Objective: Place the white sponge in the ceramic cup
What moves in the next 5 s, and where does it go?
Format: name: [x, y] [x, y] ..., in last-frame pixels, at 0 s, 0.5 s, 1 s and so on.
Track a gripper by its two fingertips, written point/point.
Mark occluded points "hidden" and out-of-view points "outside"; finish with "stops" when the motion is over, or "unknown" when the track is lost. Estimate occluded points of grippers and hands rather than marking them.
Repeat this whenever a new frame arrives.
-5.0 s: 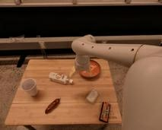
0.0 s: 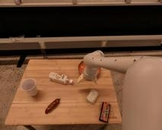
white sponge: [92, 96] [92, 96] [92, 96] [92, 96] [91, 95] [88, 94] [86, 93] [84, 92] [82, 91] [79, 89] [77, 88]
robot's right gripper: [78, 83]/[94, 83] [78, 83]/[94, 83] [79, 83]/[94, 84] [80, 83]/[95, 84] [80, 83]/[95, 85] [81, 87]/[96, 87] [81, 90]/[96, 89] [84, 89]/[93, 89] [87, 88]/[88, 87] [81, 83]/[82, 83] [74, 79]/[75, 78]

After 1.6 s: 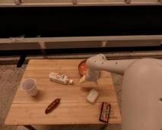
white sponge: [92, 96] [90, 95] [88, 94] [86, 93] [83, 92] [81, 90] [79, 89] [77, 88] hidden hidden hidden
robot's right gripper: [80, 83]/[95, 84] [81, 84]/[96, 85] [81, 88]/[96, 87] [81, 91]/[96, 90] [85, 89]/[92, 89] [86, 87]/[87, 87] [80, 82]/[81, 82] [72, 78]/[73, 77] [65, 74]/[66, 74] [61, 74]/[61, 74] [58, 74]/[59, 73]

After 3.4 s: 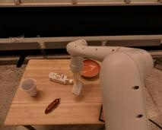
robot's right gripper: [74, 79]/[75, 78] [65, 75]/[66, 74] [61, 74]/[62, 74] [59, 73]/[60, 73] [57, 73]/[58, 72] [54, 72]/[55, 72] [51, 71]/[52, 71] [48, 71]/[49, 70] [44, 70]/[45, 70] [39, 71]/[40, 70] [37, 72]/[38, 71]

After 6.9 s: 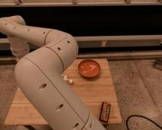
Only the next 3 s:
robot's right gripper: [27, 68]/[27, 68] [20, 68]/[20, 67] [16, 69]/[17, 68] [17, 70]/[19, 67] [16, 71]/[20, 66] stops

